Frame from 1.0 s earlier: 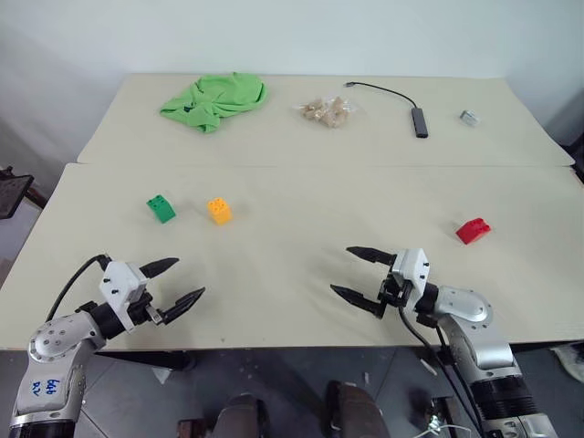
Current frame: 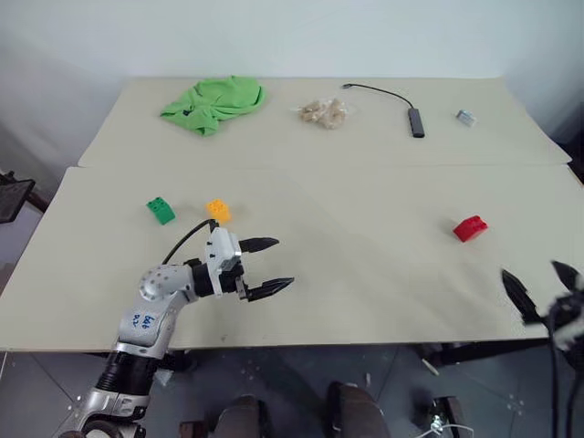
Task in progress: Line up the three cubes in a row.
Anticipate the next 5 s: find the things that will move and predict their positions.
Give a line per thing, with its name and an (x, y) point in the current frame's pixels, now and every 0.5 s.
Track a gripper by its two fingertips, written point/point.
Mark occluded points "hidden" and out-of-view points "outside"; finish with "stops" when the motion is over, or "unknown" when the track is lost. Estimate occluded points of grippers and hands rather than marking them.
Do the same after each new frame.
red toy brick: (470, 228) (485, 235) (470, 235) (328, 240) (320, 253) (320, 252) (324, 252) (328, 253) stops
green toy brick: (161, 211) (172, 205) (169, 207) (169, 207) (163, 208) (161, 209) (167, 207) (172, 205) (169, 208) (188, 222) (244, 242)
yellow toy brick: (219, 211) (230, 209) (226, 210) (226, 210) (221, 211) (219, 211) (224, 210) (229, 209) stops
left gripper: (279, 241)/(295, 279) (287, 240)/(298, 282) (283, 245)/(296, 287) (259, 255)/(274, 295) (223, 262)/(244, 296) (196, 250)/(223, 275) (178, 224)/(209, 238) (161, 199)/(195, 202) (159, 198)/(187, 197) (184, 215)/(199, 222) (251, 230)/(256, 253)
right gripper: (552, 261)/(502, 269) (505, 210)/(465, 221) (478, 224)/(453, 234) (317, 230)/(317, 251) (312, 236)/(311, 263) (316, 224)/(313, 265) (326, 226)/(319, 270) (336, 228)/(326, 275) (337, 237)/(326, 282) (347, 241)/(335, 287) (367, 246)/(352, 291)

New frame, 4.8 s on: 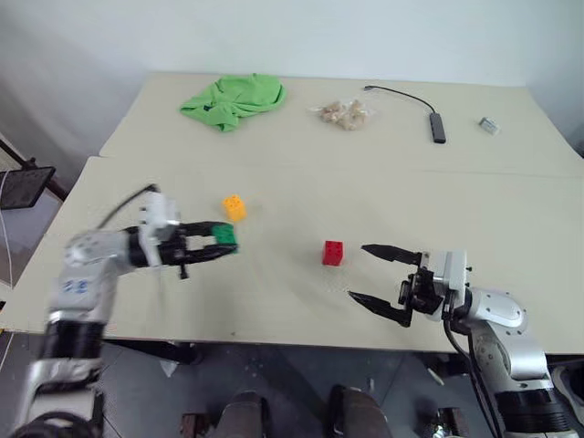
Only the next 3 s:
green toy brick: (224, 237) (273, 250) (281, 254) stops
yellow toy brick: (234, 208) (229, 210) (228, 210) (229, 210) (226, 209) (226, 208) (226, 228)
left gripper: (230, 224)/(238, 247) (282, 239)/(283, 261) (217, 236)/(235, 260) (164, 225)/(195, 248) (188, 204)/(216, 226) (215, 201)/(232, 216) (218, 224)/(226, 239)
right gripper: (360, 246)/(348, 292) (377, 246)/(358, 290) (366, 236)/(348, 280) (354, 228)/(337, 271) (352, 228)/(335, 271) (355, 232)/(336, 276) (362, 235)/(344, 280)

